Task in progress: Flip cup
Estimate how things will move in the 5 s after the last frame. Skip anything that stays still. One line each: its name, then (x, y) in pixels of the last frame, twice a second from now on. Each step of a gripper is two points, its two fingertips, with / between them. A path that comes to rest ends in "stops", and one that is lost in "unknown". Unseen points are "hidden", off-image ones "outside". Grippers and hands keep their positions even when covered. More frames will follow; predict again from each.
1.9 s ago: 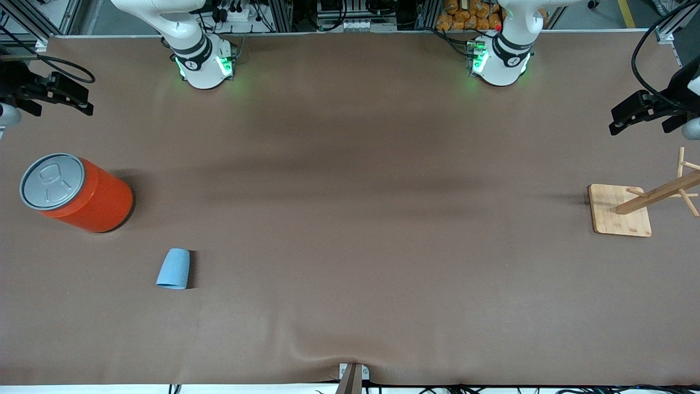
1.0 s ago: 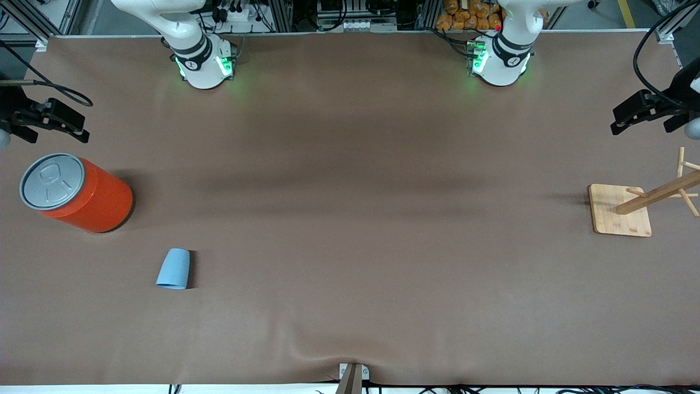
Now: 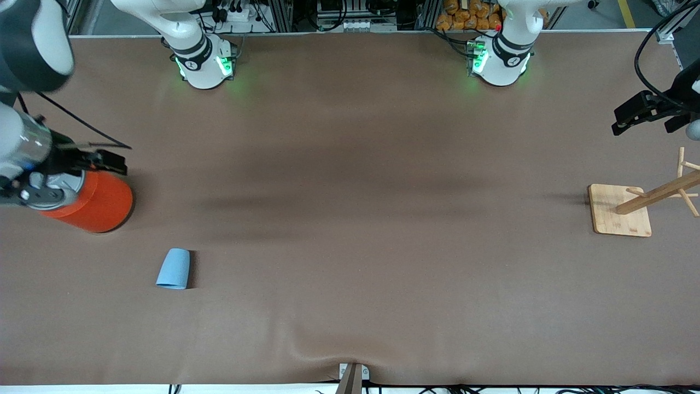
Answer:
light blue cup: (174, 269) (174, 269) (174, 269) (174, 269) (174, 269) (174, 269) (171, 273) (168, 276) (186, 281) (225, 275) (285, 245)
robot's right gripper: (82, 172)/(124, 171) (102, 191)/(141, 189) (127, 221)/(163, 219) (146, 246)/(179, 242) (149, 259)/(180, 254) (156, 267)/(186, 262) (157, 271)/(188, 266) (151, 280)/(178, 274) (162, 293)/(187, 279) (214, 285)/(232, 262) (269, 267)/(280, 240)

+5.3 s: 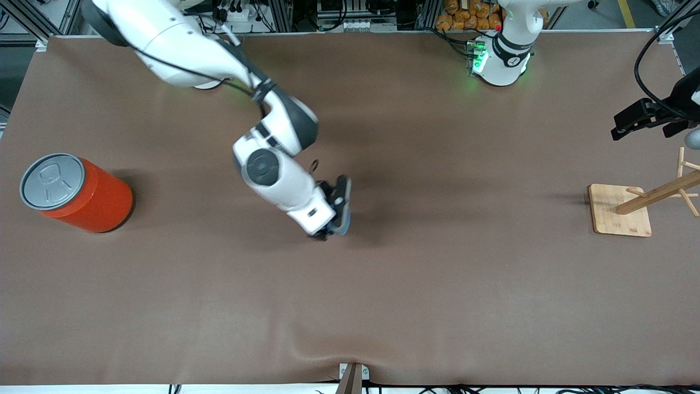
light blue cup: (337, 217) (358, 190) (358, 195) (356, 201) (356, 205) (356, 201) stops
robot's left gripper: (615, 137)/(663, 133) (616, 137)/(663, 133) (616, 137)/(663, 134) (614, 139)/(661, 136) (611, 142)/(657, 139) (573, 166)/(612, 166) (539, 191)/(570, 191) (511, 200)/(536, 198) (483, 212)/(501, 206) (457, 222)/(468, 217) (416, 216)/(423, 212)
robot's right gripper: (330, 232)/(333, 206) (364, 200)/(364, 176) (362, 211)/(361, 188) (360, 214)/(359, 192) (360, 218)/(360, 192) (360, 213)/(364, 185) (336, 217)/(351, 190) (260, 250)/(290, 230) (173, 261)/(213, 253) (97, 229)/(140, 228) (56, 172)/(103, 173)

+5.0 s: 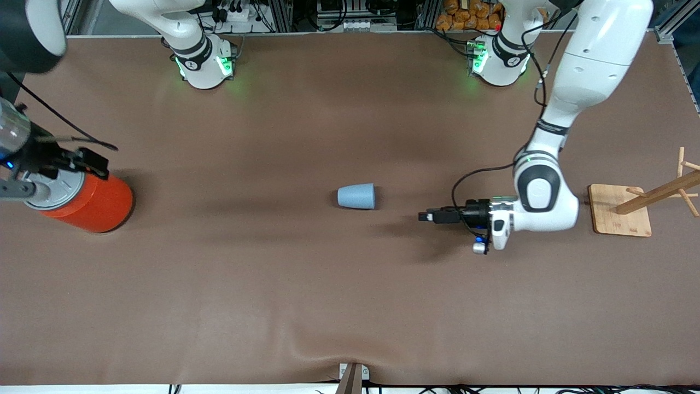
light blue cup: (357, 197) (357, 197) (357, 197) (357, 197) (356, 197) (358, 200) (370, 210) (382, 219) (400, 227) (464, 224) (506, 223)
robot's left gripper: (419, 217)/(426, 212) (390, 205)/(396, 202) (381, 200)/(386, 199) (374, 197)/(379, 197) (366, 195)/(369, 195) (361, 200)/(362, 200) (365, 223)/(365, 223) (380, 237)/(381, 236) (396, 233)/(397, 232) (477, 232)/(478, 231) (505, 230)/(506, 229)
robot's right gripper: (59, 175)/(105, 176) (33, 145)/(77, 149) (22, 130)/(65, 136) (19, 129)/(60, 136) (22, 137)/(63, 144) (26, 138)/(67, 143) (25, 139)/(69, 139) (25, 137)/(69, 136) (14, 123)/(58, 123) outside/(35, 125) outside/(34, 128)

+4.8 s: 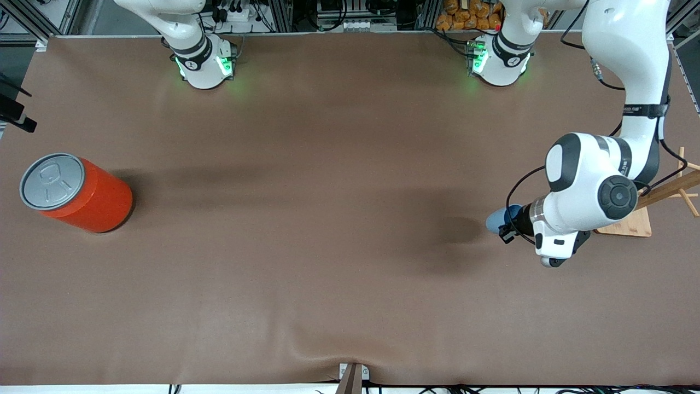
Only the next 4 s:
robot's left gripper: (502, 230)/(503, 228) (508, 235)/(509, 234) (509, 240)/(515, 232) (519, 250)/(538, 225) (578, 232)/(604, 210) (593, 178)/(636, 168) (593, 144)/(636, 139) (593, 122)/(636, 117) (598, 116)/(643, 110)
robot's right gripper: outside/(33, 128) outside/(33, 128) outside/(37, 125) (31, 124)/(76, 122) (20, 122)/(67, 124) (12, 123)/(59, 124) (17, 125)/(62, 125) stops

